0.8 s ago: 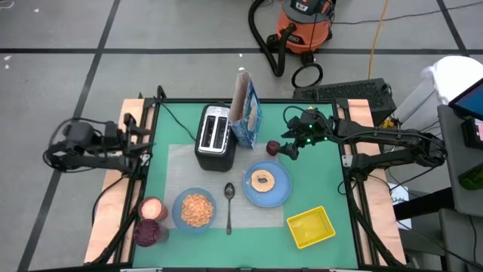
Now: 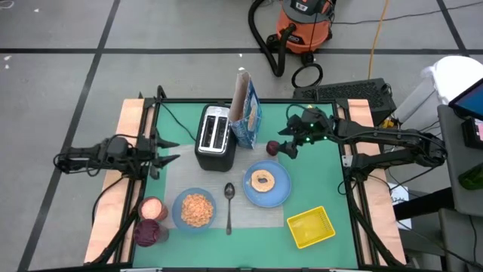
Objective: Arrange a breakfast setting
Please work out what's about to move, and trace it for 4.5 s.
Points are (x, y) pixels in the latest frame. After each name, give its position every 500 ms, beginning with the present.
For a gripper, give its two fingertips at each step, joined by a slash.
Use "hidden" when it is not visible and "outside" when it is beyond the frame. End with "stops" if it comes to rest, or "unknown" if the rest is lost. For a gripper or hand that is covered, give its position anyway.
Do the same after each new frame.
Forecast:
robot's left gripper: (180, 145)/(180, 156) (188, 150)/(188, 160) stops
robot's right gripper: (273, 147)/(278, 134) (278, 146)/(278, 137) (305, 139)/(305, 137) (305, 146)/(305, 146) (302, 151)/(302, 151) stops

